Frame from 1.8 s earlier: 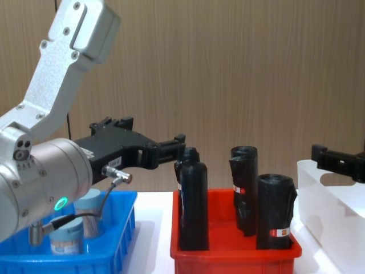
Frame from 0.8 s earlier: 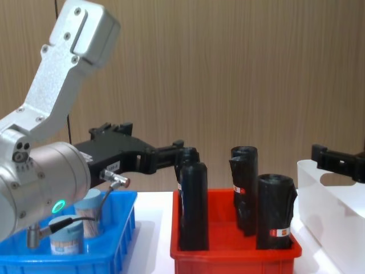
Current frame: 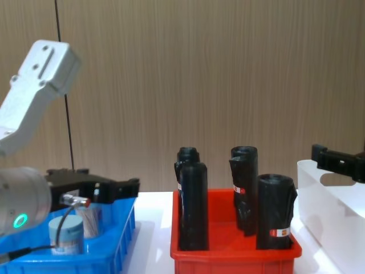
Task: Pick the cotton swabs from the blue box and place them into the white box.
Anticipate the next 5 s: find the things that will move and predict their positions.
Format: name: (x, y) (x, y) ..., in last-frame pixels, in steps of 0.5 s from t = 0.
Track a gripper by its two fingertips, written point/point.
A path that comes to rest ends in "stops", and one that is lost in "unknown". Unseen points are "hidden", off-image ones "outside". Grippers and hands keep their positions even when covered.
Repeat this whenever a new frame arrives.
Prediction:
cotton swab jar with blue lid: (67, 241) (67, 241) (67, 241) (67, 241) (67, 241) (68, 240) (69, 233) (71, 227) (89, 191) (124, 178) (159, 165)
left gripper: (136, 184)/(85, 173) (108, 207)/(60, 199) (88, 217)/(46, 211) (80, 222)/(41, 217) (81, 225)/(46, 220) (86, 229)/(59, 223) (86, 224)/(59, 218) (86, 218)/(60, 212) (104, 181)/(78, 174) (138, 168)/(112, 161) (171, 156)/(146, 147)

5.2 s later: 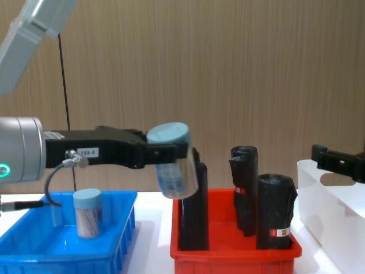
cotton swab jar with blue lid: (173, 160) (204, 168) (218, 170) (222, 170) (223, 170) stops
left gripper: (185, 151)/(160, 142) (214, 157)/(191, 147) (226, 159)/(203, 147) (230, 158)/(206, 147) stops
right gripper: (315, 152)/(364, 144) (315, 152)/(364, 144) (315, 152)/(364, 144) (309, 155)/(360, 144) (293, 164)/(339, 148) (276, 188)/(310, 159) (258, 196)/(289, 166) (240, 200)/(269, 170) (221, 203)/(250, 175) (215, 203)/(239, 177) (211, 203)/(232, 179)

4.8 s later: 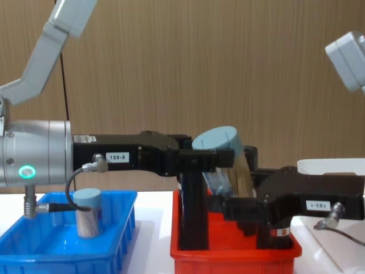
cotton swab jar with blue lid: (224, 168) (226, 169) (228, 170) (241, 165) (282, 149) (335, 134) (356, 144) hidden hidden hidden hidden
left gripper: (231, 158)/(208, 147) (232, 159)/(207, 146) (234, 160)/(205, 145) (235, 162)/(204, 143) (235, 162)/(204, 143) (235, 162)/(204, 143) (235, 162)/(204, 143) (235, 162)/(204, 143) (234, 162)/(202, 143) (232, 163)/(196, 144) (227, 164)/(188, 145)
right gripper: (210, 203)/(232, 178) (211, 205)/(231, 181) (213, 205)/(232, 182) (226, 199)/(245, 177) (263, 180)/(284, 162) (315, 159)/(336, 146) (347, 159)/(357, 148) (361, 163)/(364, 152) (359, 168)/(364, 157) (346, 169)/(364, 158) (332, 168)/(364, 157)

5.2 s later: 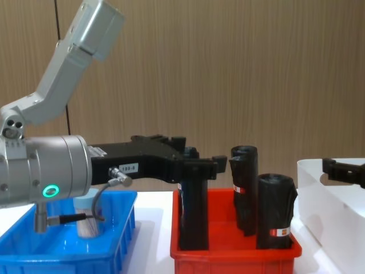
black garbage bag roll: (275, 221) (275, 221) (275, 221) (275, 221) (275, 221) (275, 221) (275, 221) (275, 221) (275, 221) (275, 221) (273, 214)
left gripper: (224, 163)/(182, 144) (212, 158)/(167, 138) (197, 149)/(149, 130) (190, 145)/(140, 127) (183, 141)/(131, 123) stops
right gripper: (326, 166)/(364, 155) (316, 154)/(364, 145) (315, 152)/(364, 144) (315, 153)/(364, 144) (314, 153)/(364, 144) (304, 166)/(354, 155) (290, 179)/(334, 168) (272, 189)/(314, 177) (259, 198)/(297, 185) (257, 201)/(285, 189) (257, 193)/(279, 182)

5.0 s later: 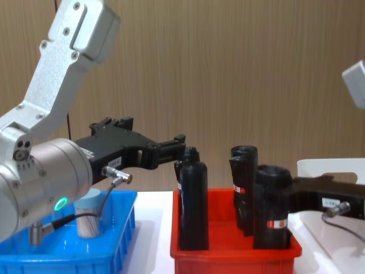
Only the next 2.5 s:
black garbage bag roll: (273, 214) (274, 171) (309, 115) (328, 135) (346, 156) (364, 177)
right gripper: (257, 193)/(279, 182) (263, 143)/(285, 132) (305, 86)/(325, 79) (321, 100)/(338, 93) (338, 115)/(352, 108) (354, 130)/(364, 123)

